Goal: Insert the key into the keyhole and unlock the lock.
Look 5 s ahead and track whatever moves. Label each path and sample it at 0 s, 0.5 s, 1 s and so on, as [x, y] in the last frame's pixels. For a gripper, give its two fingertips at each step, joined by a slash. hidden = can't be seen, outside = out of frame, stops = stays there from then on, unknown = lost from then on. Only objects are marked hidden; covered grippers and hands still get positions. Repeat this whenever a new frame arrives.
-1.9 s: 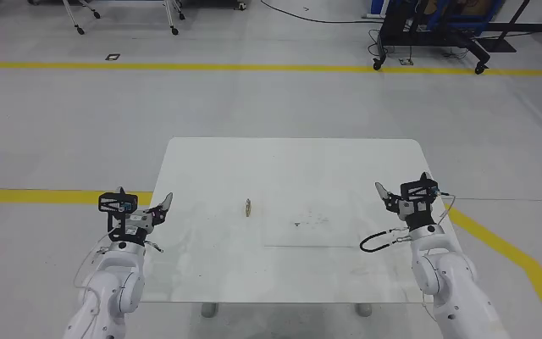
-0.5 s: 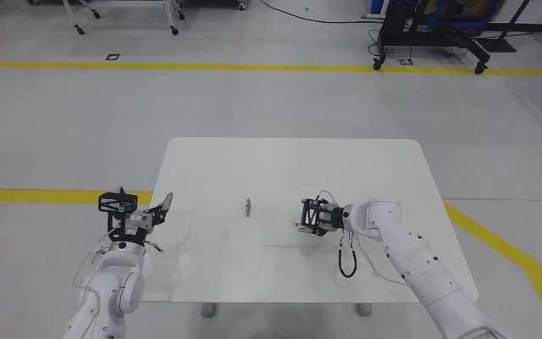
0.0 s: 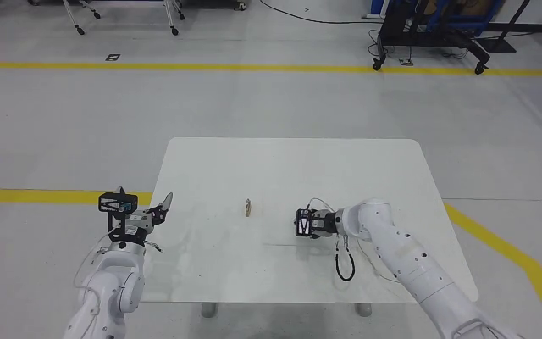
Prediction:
small silver key: hidden [299, 220] [301, 210] [302, 201] [303, 196] [299, 194] [289, 197] [284, 200] [283, 199] [281, 199] [282, 214]
robot's left gripper: [122, 188]/[176, 194] [122, 188]/[176, 194] [122, 188]/[176, 194] [173, 178]/[213, 186] [201, 184]/[233, 192] [256, 208]/[242, 189] [270, 198]/[270, 195] [278, 200]/[279, 200] [280, 201]/[280, 201] [278, 197]/[278, 197] [281, 212]/[281, 212]
robot's right gripper: [296, 225]/[296, 225] [299, 219]/[299, 219] [305, 215]/[305, 214] [305, 198]/[306, 198] [308, 194]/[308, 194] [306, 185]/[306, 185] [295, 194]/[295, 194] [283, 198]/[283, 198] [281, 198]/[281, 198] [285, 202]/[282, 199] [289, 210]/[288, 206]

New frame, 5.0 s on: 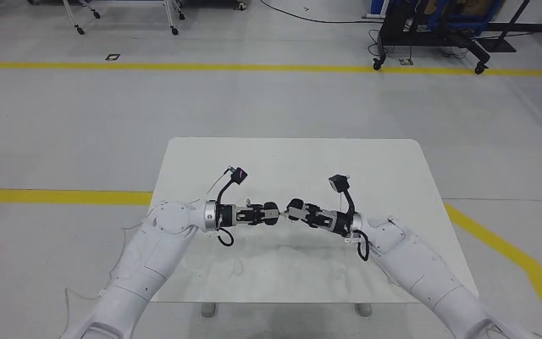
small silver key: [282, 214] [283, 216] [287, 210] [324, 194] [345, 185] stops
robot's left gripper: [281, 212]/[281, 212] [281, 214]/[281, 214] [279, 209]/[281, 210] [237, 182]/[251, 197] [224, 200]/[259, 223] [230, 199]/[264, 219] [248, 205]/[250, 207] [244, 201]/[256, 207] [248, 201]/[257, 206] [253, 201]/[253, 202] [248, 199]/[257, 204]
robot's right gripper: [289, 210]/[288, 206] [286, 215]/[286, 215] [287, 214]/[287, 213] [329, 196]/[329, 196] [353, 187]/[353, 187] stops

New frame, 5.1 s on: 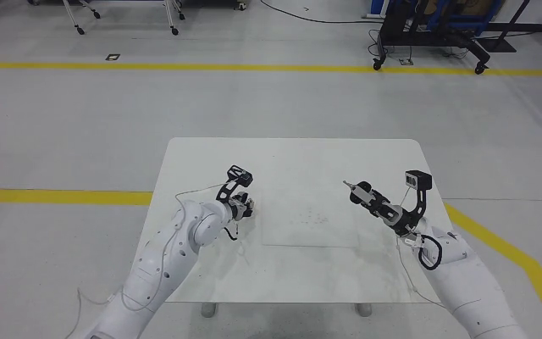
small silver key: [348, 184] [348, 184] [348, 184] [328, 181] [319, 177] [310, 173] [303, 170] [302, 175] [296, 185] [288, 191] [282, 194]
brass padlock: [250, 206] [252, 208] [251, 190] [247, 186] [256, 186] [264, 186] [271, 184] [272, 181] [273, 181] [275, 184] [275, 187]
robot's left gripper: [248, 199]/[256, 204] [251, 201]/[252, 201] [252, 182]/[252, 182] [249, 177]/[249, 177] [263, 172]/[263, 172] [265, 175]/[265, 175] [278, 177]/[278, 177] [278, 178]/[278, 177] [278, 178]/[278, 177] [281, 180]/[281, 180] [281, 183]/[281, 183]
robot's right gripper: [353, 187]/[353, 187] [353, 187]/[353, 187] [353, 187]/[353, 187] [334, 184]/[333, 184] [312, 172]/[312, 172] [307, 170]/[307, 170] [308, 173]/[308, 172] [308, 171]/[309, 171] [300, 193]/[300, 192] [292, 195]/[292, 194] [288, 192]/[288, 192]

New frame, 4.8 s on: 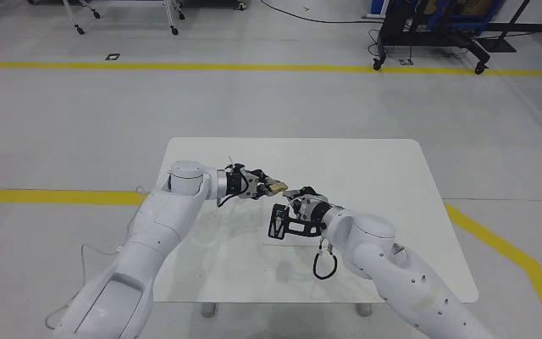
small silver key: [283, 194] [281, 195] [281, 195] [282, 196] [282, 197] [283, 193] [284, 189] [288, 181] stops
brass padlock: [275, 186] [274, 187] [275, 188] [276, 189] [276, 190] [276, 187] [276, 185] [280, 174] [280, 173] [281, 175] [283, 176]
robot's left gripper: [281, 182]/[281, 182] [281, 184]/[281, 183] [281, 184]/[281, 184] [281, 185]/[281, 185] [282, 187]/[282, 186] [283, 187]/[283, 187] [281, 181]/[281, 181] [284, 166]/[284, 165] [283, 165]/[283, 165] [285, 169]/[285, 169] [286, 170]/[286, 170]
robot's right gripper: [288, 193]/[288, 193] [287, 195]/[287, 194] [288, 196]/[288, 196] [288, 196]/[288, 195] [288, 196]/[288, 196] [286, 195]/[286, 195] [286, 216]/[293, 170] [276, 204]/[304, 160] [282, 189]/[295, 171] [285, 184]/[288, 178] [290, 180]/[290, 179]

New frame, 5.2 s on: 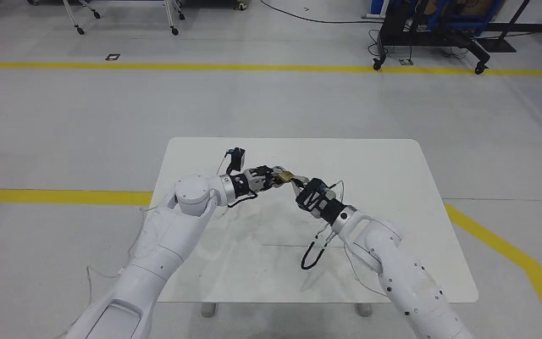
small silver key: [291, 181] [294, 180] [295, 179] [296, 182] [296, 185] [296, 185] [296, 184] hidden hidden [306, 223] [306, 224]
brass padlock: [284, 175] [285, 175] [285, 174] [286, 174] [286, 174] [286, 175] [287, 175] [296, 176] [300, 203] [297, 214] [297, 214]
robot's left gripper: [286, 170]/[286, 170] [286, 170]/[286, 169] [287, 171]/[287, 171] [287, 171]/[287, 170] [287, 172]/[288, 171] [288, 173]/[288, 172] [288, 173]/[288, 172] [285, 182]/[290, 165] [277, 184]/[282, 153] [276, 183]/[281, 151] [267, 170]/[267, 138]
robot's right gripper: [291, 179]/[291, 179] [293, 180]/[294, 179] [294, 178]/[295, 176] [292, 181]/[300, 173] [288, 194]/[301, 172] [284, 192]/[296, 171] [289, 181]/[290, 180] [302, 180]/[302, 180] [306, 205]/[306, 204] [301, 218]/[314, 189] [363, 200]/[401, 159]

